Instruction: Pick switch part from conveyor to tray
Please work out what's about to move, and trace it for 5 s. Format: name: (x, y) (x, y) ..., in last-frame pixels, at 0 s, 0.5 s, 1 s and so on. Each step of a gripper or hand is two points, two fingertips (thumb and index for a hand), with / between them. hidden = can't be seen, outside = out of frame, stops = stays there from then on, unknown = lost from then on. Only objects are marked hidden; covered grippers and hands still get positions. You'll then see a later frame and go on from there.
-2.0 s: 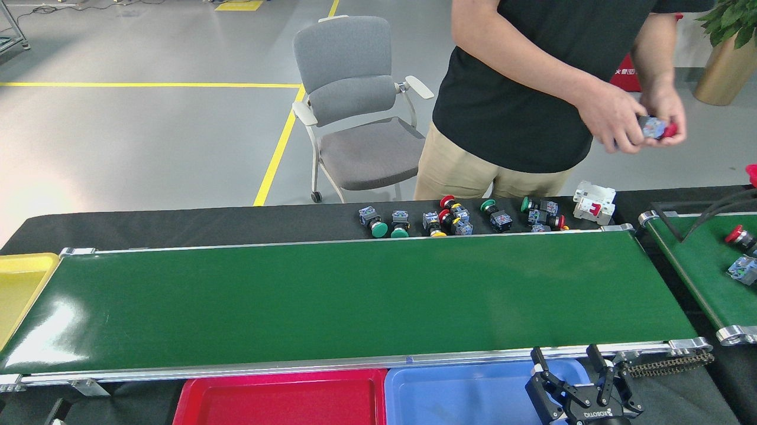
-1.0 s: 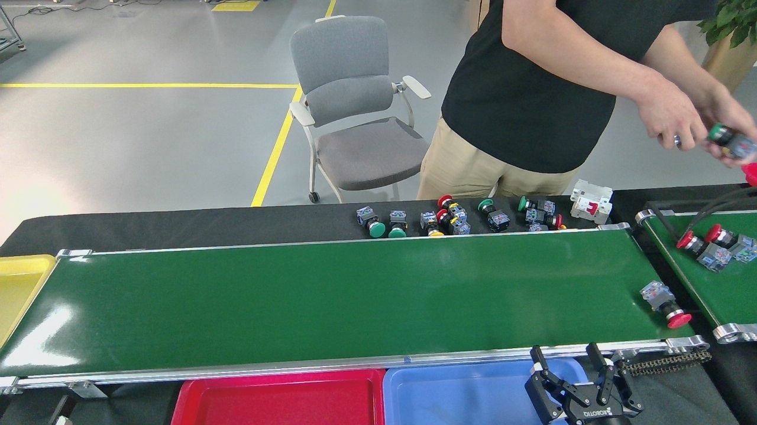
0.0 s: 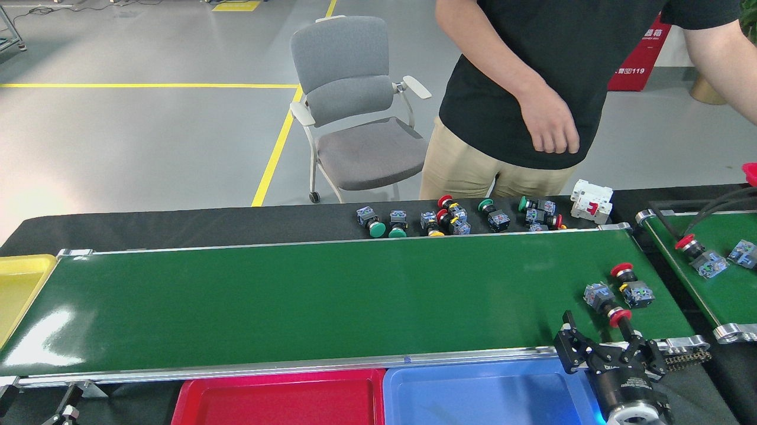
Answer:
red push-button switch: (607, 303) (584, 300) (573, 298) (462, 302) (368, 379) (337, 413) (337, 413) (337, 413) (337, 413) (337, 413) (328, 415)
red push-button switch: (632, 284) (606, 282) (580, 274) (556, 274) (534, 274) (514, 275) (492, 276) (466, 277) (442, 276) (417, 276) (393, 278)
red push-button switch: (701, 256) (657, 269) (620, 275) (595, 278) (573, 280) (553, 281) (529, 282) (504, 283) (475, 285) (423, 300) (364, 371)
red push-button switch: (748, 256) (721, 261) (691, 265) (658, 288) (633, 295) (613, 298) (589, 299) (563, 300) (541, 299) (517, 300) (493, 301)
green push-button switch: hidden hidden (740, 260) (720, 262) (672, 278) (633, 292) (609, 293) (583, 294) (560, 294) (536, 295) (512, 296)
yellow push-button switch: (548, 229) (548, 229) (548, 229) (556, 226) (670, 187) hidden (725, 275) (674, 284) (620, 287) (597, 288) (573, 289)
red push-button switch: (545, 218) (545, 218) (545, 218) (550, 217) (669, 167) hidden (735, 254) (701, 264) (652, 286) (626, 287) (602, 289)
green push-button switch: (538, 207) (539, 207) (540, 208) (545, 208) (678, 155) hidden (751, 244) (732, 252) (708, 254) (682, 262) (652, 265)
white circuit breaker: (593, 202) (600, 204) (620, 208) (625, 210) (626, 210) (626, 210) (629, 207) (642, 191) hidden hidden (751, 255)
white circuit breaker: hidden hidden (593, 208) (594, 209) (595, 209) (595, 209) (595, 209) (595, 209) (596, 197) (633, 177) (648, 166)
red push-button switch: (455, 222) (455, 222) (455, 222) (457, 222) (458, 222) (458, 222) (458, 222) (458, 222) (458, 222) (458, 222) (474, 223)
red push-button switch: (454, 209) (454, 209) (454, 209) (456, 209) (457, 209) (457, 209) (457, 209) (457, 209) (457, 209) (457, 209) (475, 211)
hand on the left: (572, 127)/(575, 151) (508, 167)/(505, 183) (541, 206)/(550, 221) (557, 212)/(569, 227) (679, 142)/(683, 184) (687, 197)/(693, 220) (597, 150)/(589, 170) (603, 193)/(597, 215) (593, 184)/(570, 208) (534, 188)/(495, 205) (514, 208)/(474, 221)
hand on the right: outside (611, 163)/(626, 181) (575, 165)/(598, 181) outside outside outside outside (635, 174)/(667, 199) outside (648, 164)/(665, 183) (646, 161)/(664, 179)
robot's right gripper: (623, 320)/(571, 315) (616, 307)/(570, 302) (574, 295)/(567, 295) (496, 280)/(488, 282) (396, 353)/(357, 386) (501, 271)/(455, 277) (614, 353)/(559, 351) (542, 304)/(493, 307) (487, 279)/(475, 280) (457, 276)/(449, 277) (342, 369)/(311, 400)

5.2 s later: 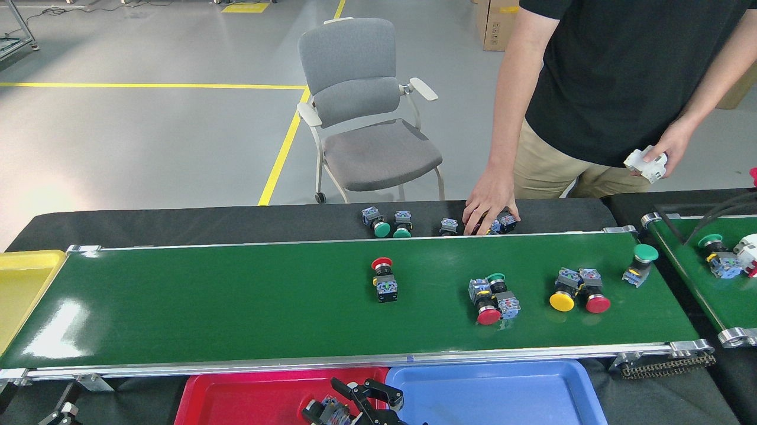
red push-button switch: (383, 279) (360, 280) (332, 281) (312, 281) (290, 282) (275, 295) (265, 351) hidden hidden hidden hidden
red push-button switch: (339, 414) (344, 407) (339, 406) (339, 406) (339, 406) (339, 406) (341, 405) (351, 402) stops
red push-button switch: (484, 301) (458, 302) (430, 302) (409, 302) (384, 304) (358, 305) (334, 306) (314, 307) (287, 308) (259, 310) (239, 309)
green push-button switch: (503, 296) (479, 297) (449, 296) (428, 297) (403, 298) (377, 299) (354, 300) (335, 301) (308, 303) (281, 304) (261, 304)
yellow push-button switch: (564, 289) (541, 290) (510, 289) (490, 289) (466, 287) (439, 290) (398, 355) (339, 423) hidden hidden hidden
red push-button switch: (593, 290) (569, 292) (539, 289) (518, 290) (497, 279) (473, 275) (453, 278) (435, 281) (409, 282) (384, 282) (363, 282)
green push-button switch: (640, 264) (619, 268) (589, 266) (570, 267) (545, 267) (520, 268) (500, 271) (483, 273) (456, 275) (430, 275) (413, 275)
green push-button switch: (719, 256) (697, 260) (648, 260) (630, 261) (608, 263) (585, 263) (567, 265) (550, 269) (526, 269) (500, 268) (480, 270)
white circuit breaker: (751, 255) (732, 259) (701, 259) (668, 268) (643, 279) (619, 281) (600, 283) (583, 288) (558, 288) (531, 287) (510, 288)
white circuit breaker: (647, 164) (652, 166) (668, 150) (683, 151) hidden hidden (750, 248) (738, 258) (715, 259) (700, 261) (679, 271)
red push-button switch: (485, 224) (507, 221) (656, 170) (744, 261) (717, 273) (671, 284) (649, 313) (632, 319) (604, 319) (576, 318) (554, 319)
red push-button switch: (487, 212) (510, 211) (654, 157) (739, 230) (714, 234) (694, 238) (684, 245) (663, 255) (631, 254) (601, 251) (582, 253)
green push-button switch: (502, 216) (520, 213) (660, 147) (753, 236) (742, 244) (717, 248) (700, 257) (663, 273) (628, 269) (601, 268) (582, 270)
yellow push-button switch: (448, 228) (448, 228) (442, 227) (442, 227) (442, 227) (443, 227) (468, 225) (583, 209) (686, 149) hidden hidden
green push-button switch: (402, 223) (402, 223) (396, 223) (396, 223) (396, 223) (397, 223) (428, 222) (567, 210) (672, 151) hidden hidden
green push-button switch: (376, 221) (376, 221) (370, 221) (370, 221) (370, 221) (371, 221) (406, 220) (553, 211) (656, 159) hidden hidden
hand on the left: (518, 220)/(481, 234) (533, 211)/(503, 231) (675, 132)/(647, 186) (732, 209)/(734, 238) (554, 156)/(542, 175) (441, 181)/(416, 192) (455, 212)/(417, 235) (590, 198)/(581, 224) (686, 124)/(662, 168) (645, 111)/(626, 146) (596, 128)/(581, 153)
hand on the right: (645, 159)/(664, 176) (650, 161)/(670, 179) (669, 142)/(672, 169) (685, 144)/(698, 163) outside (705, 159)/(718, 167) (630, 156)/(637, 164) (643, 168)/(644, 182) (673, 132)/(671, 177) outside outside
robot's left gripper: (19, 387)/(77, 389) (78, 351)/(133, 363) (252, 323)/(299, 342) (274, 296)/(319, 311) (270, 288)/(313, 299) (278, 285)/(278, 285) (233, 352)/(272, 388) (184, 367)/(230, 391) (149, 374)/(200, 383) (204, 327)/(253, 336) (207, 315)/(254, 321)
robot's right gripper: (348, 378)/(307, 422) (463, 279)/(415, 293) (537, 344)/(485, 349) (506, 306)/(457, 310) (467, 278)/(444, 281) (445, 277)/(444, 277) (401, 347)/(392, 354) (390, 363)/(353, 406) (529, 323)/(479, 327) (515, 324)/(465, 331) (436, 277)/(398, 286)

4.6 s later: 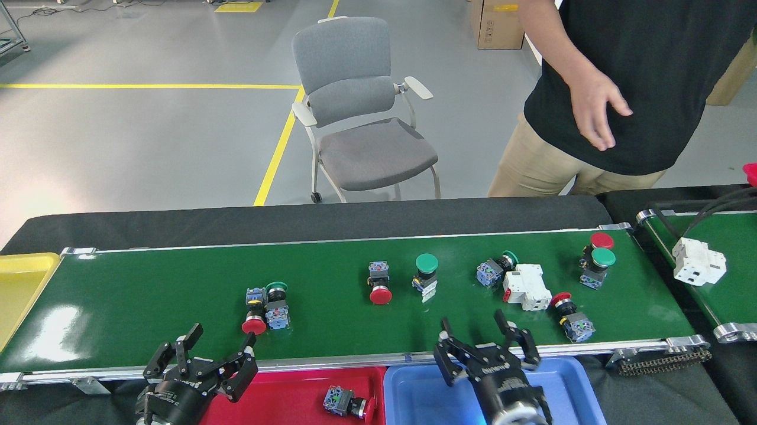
red push-button switch: (254, 311) (235, 309) (215, 308) (192, 305) (211, 342) (225, 394) (226, 412) stops
green push-button switch: (277, 305) (257, 303) (236, 302) (214, 299) (232, 348) (264, 390) (272, 399) (268, 400) stops
red push-button switch: (380, 282) (360, 282) (339, 283) (313, 284) (294, 284) (270, 286) (250, 286) (227, 286) (200, 288) (189, 286) (205, 332)
green push-button switch: (426, 275) (410, 275) (394, 284) (371, 356) (338, 410) (326, 420) stops
green push-button switch: (496, 268) (477, 270) (457, 272) (432, 273) (413, 273) (391, 273) (371, 275) (348, 276) (321, 277) (298, 277) (277, 277)
white circuit breaker: (526, 287) (507, 288) (486, 289) (459, 290) (439, 291) (415, 292) (393, 294) (369, 294) (342, 294) (320, 295) (298, 296)
white circuit breaker: (698, 262) (674, 274) (650, 283) (625, 284) (606, 286) (585, 288) (564, 289) (540, 289) (513, 288) (490, 288) (468, 289)
red push-button switch: (571, 318) (550, 319) (528, 321) (500, 321) (479, 323) (455, 325) (433, 326) (408, 327) (376, 326) (353, 376) hidden
red push-button switch: (596, 250) (578, 253) (559, 256) (534, 256) (515, 258) (493, 259) (473, 259) (450, 260) (423, 260) (401, 260) (380, 262)
green push-button switch: (597, 268) (579, 271) (559, 273) (532, 273) (513, 274) (490, 276) (470, 277) (446, 277) (419, 276) (395, 277) (373, 278)
yellow push-button switch: hidden hidden (726, 286) (672, 285) (658, 286) (635, 289) (615, 290) (591, 290) (563, 289) (540, 289) (518, 290)
green push-button switch: hidden hidden hidden (723, 268) (688, 282) (657, 291) (637, 292) (612, 292) (585, 291) (561, 291) (540, 292)
green push-button switch: hidden hidden hidden (752, 264) (736, 272) (692, 284) (657, 292) (633, 292) (606, 291) (582, 291) (561, 293)
hand on the left: (629, 113)/(613, 145) (588, 132)/(574, 154) (550, 147)/(538, 160) (526, 142)/(518, 151) (531, 154)/(523, 162) (535, 160)/(526, 169) stops
hand on the right: outside outside outside (738, 218)/(750, 219) (700, 175)/(710, 182) (676, 187)/(686, 192) stops
robot's left gripper: (204, 329)/(253, 337) (207, 316)/(254, 322) (213, 313)/(258, 318) (198, 303)/(222, 302) (233, 329)/(247, 333) (215, 377)/(257, 405) (108, 379)/(162, 384) (167, 299)/(216, 313) (177, 294)/(221, 301) (184, 281)/(190, 281) (212, 308)/(217, 311)
robot's right gripper: (492, 311)/(443, 319) (427, 278)/(407, 283) (401, 281)/(393, 284) (392, 349)/(360, 381) (406, 327)/(368, 362) (539, 338)/(487, 341) (517, 339)/(465, 349) (435, 324)/(391, 340) (390, 329)/(388, 330) (366, 380)/outside (441, 320)/(400, 342)

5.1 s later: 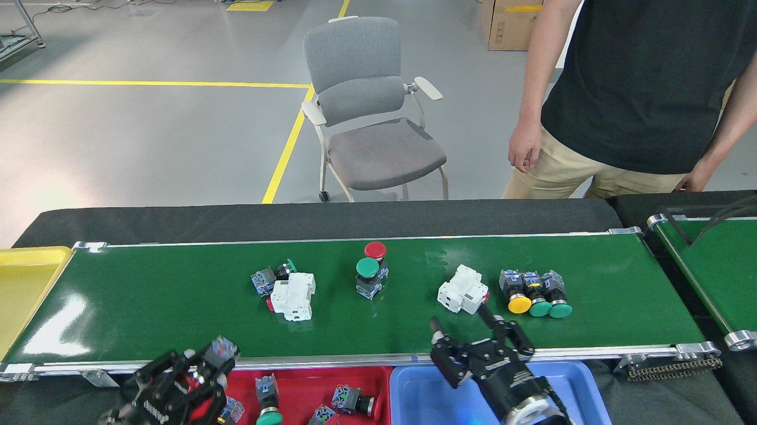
red push-button switch: (214, 359) (260, 402) (249, 400) stops
green push-button switch: (272, 277) (247, 280) (227, 277) (207, 277) (184, 276) (161, 276) (140, 278) (117, 279) (96, 279) (74, 279) (52, 278)
white circuit breaker: (292, 296) (265, 299) (245, 297) (225, 295) (201, 291) (177, 287) (193, 317) (319, 377) (421, 409) (444, 419) (446, 420)
white circuit breaker: (462, 289) (437, 290) (416, 290) (396, 289) (380, 284) (411, 298) (513, 347) (572, 402) (567, 414) stops
red push-button switch: (375, 262) (351, 264) (331, 263) (310, 263) (287, 262) (266, 262) (243, 264) (218, 266) (196, 266) (173, 266) (151, 266)
green push-button switch: (368, 279) (342, 280) (320, 280) (299, 280) (276, 279) (253, 279) (230, 281) (204, 284) (182, 284) (159, 284) (136, 283)
yellow push-button switch: (513, 290) (489, 292) (468, 290) (444, 280) (421, 276) (399, 275) (377, 277) (353, 278) (331, 279) (308, 279) (285, 279)
green push-button switch: (535, 293) (509, 294) (488, 295) (467, 296) (450, 295) (431, 295) (408, 296) (384, 297) (361, 297) (336, 297) (313, 297)
green push-button switch: (556, 294) (530, 294) (509, 295) (489, 296) (473, 294) (453, 293) (431, 294) (407, 296) (384, 296) (359, 296) (336, 296)
robot's left gripper: (220, 347)/(230, 354) (201, 368)/(243, 402) (126, 372)/(179, 381) (189, 321)/(237, 330) (179, 299)/(225, 301) (178, 288)/(181, 287) (177, 312)/(180, 313) (334, 372)/(337, 376) (417, 378)/outside (351, 356)/(395, 391) (109, 351)/(160, 355)
robot's right gripper: (477, 310)/(433, 323) (537, 355)/(488, 365) (454, 295)/(410, 308) (412, 287)/(390, 296) (386, 294)/(383, 295) (395, 279)/(392, 281) (537, 374)/(534, 377) (610, 401)/outside (613, 305)/(567, 313) (651, 314)/(599, 308) (618, 328)/(566, 324)

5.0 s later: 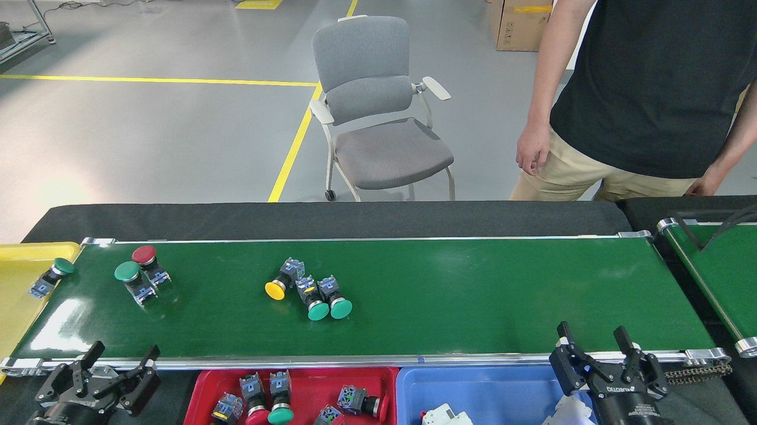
red push-button switch: (362, 401) (359, 401) (352, 401) stops
red push-button switch: (226, 411) (223, 411) (215, 413) stops
green push-button switch: (280, 398) (277, 398) (269, 399) stops
red push-button switch: (253, 399) (250, 399) (242, 401) stops
green push-button switch: (51, 277) (30, 289) (12, 300) (7, 304) (9, 302) (11, 301) (10, 304) stops
white circuit breaker: (569, 414) (564, 416) (553, 417) (546, 417) stops
red push-button switch: (150, 266) (124, 267) (94, 269) (83, 265) (73, 261) (52, 260) (26, 276) (19, 280) stops
green push-button switch: (135, 283) (108, 284) (85, 286) (96, 280) (117, 295) (168, 371) hidden hidden hidden hidden hidden
yellow push-button switch: (284, 279) (258, 279) (223, 283) (194, 287) (174, 286) (151, 287) (126, 289) (99, 291) (76, 294) (47, 295) (22, 299)
green push-button switch: (311, 297) (284, 298) (249, 302) (219, 305) (196, 305) (172, 306) (148, 309) (121, 311) (96, 313) (68, 314) (59, 306)
green push-button switch: (335, 296) (307, 297) (273, 301) (242, 304) (219, 304) (196, 305) (171, 307) (144, 309) (118, 310) (90, 311) (79, 296)
hand on the left: (542, 164)/(533, 175) (538, 164)/(529, 175) (524, 162)/(516, 172) (517, 161)/(508, 171) (522, 162)/(513, 173) (525, 163)/(516, 174) (525, 163)/(517, 174) (523, 163)/(515, 174) stops
hand on the right: (687, 192)/(695, 197) (682, 191)/(691, 196) (667, 185)/(677, 190) (659, 182)/(669, 187) (664, 184)/(675, 189) (668, 185)/(678, 190) (668, 185)/(679, 190) (666, 184)/(677, 189) (665, 184)/(674, 189) stops
robot's left gripper: (105, 349)/(157, 352) (82, 299)/(132, 295) (82, 286)/(129, 279) (106, 280)/(112, 279) (132, 281)/(136, 281) (197, 396)/(212, 407) (198, 405)/outside (69, 378)/(124, 379) (45, 344)/(101, 340) (44, 333)/(97, 326) (59, 303)/(97, 296)
robot's right gripper: (618, 330)/(566, 326) (611, 335)/(558, 332) (593, 333)/(542, 333) (582, 332)/(532, 333) (582, 333)/(531, 334) (584, 334)/(534, 336) (584, 332)/(534, 334) (584, 326)/(533, 328) (577, 325)/(527, 328) (571, 325)/(522, 329) (564, 324)/(515, 329)

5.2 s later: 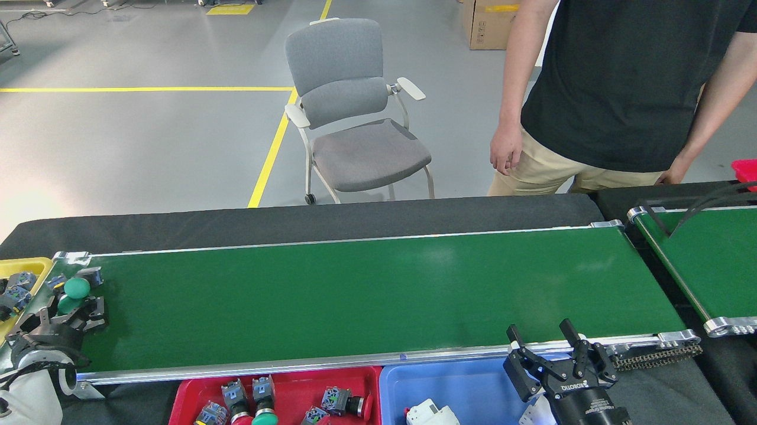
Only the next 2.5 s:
yellow push-button switch: (12, 302) (6, 319) (6, 322) stops
green push-button switch: (64, 297) (96, 294) (140, 340) hidden hidden hidden
green push-button switch: (83, 282) (114, 276) (115, 274) (89, 275) (66, 277) (45, 275)
hand on the left: (516, 163)/(507, 174) (519, 163)/(510, 175) (520, 161)/(512, 173) (523, 134)/(512, 147) (541, 40)/(539, 53) (554, 33)/(551, 46)
hand on the right: (658, 182)/(668, 187) (662, 183)/(672, 188) (665, 185)/(673, 190) (669, 167)/(666, 175) (697, 90)/(702, 97) outside
robot's left gripper: (71, 299)/(81, 297) (100, 292)/(105, 291) (145, 386)/(159, 396) outside outside (9, 412)/(69, 408)
robot's right gripper: (564, 324)/(514, 329) (564, 324)/(515, 329) (555, 325)/(506, 330) (558, 330)/(508, 335) (564, 331)/(513, 333) (597, 349)/(543, 351)

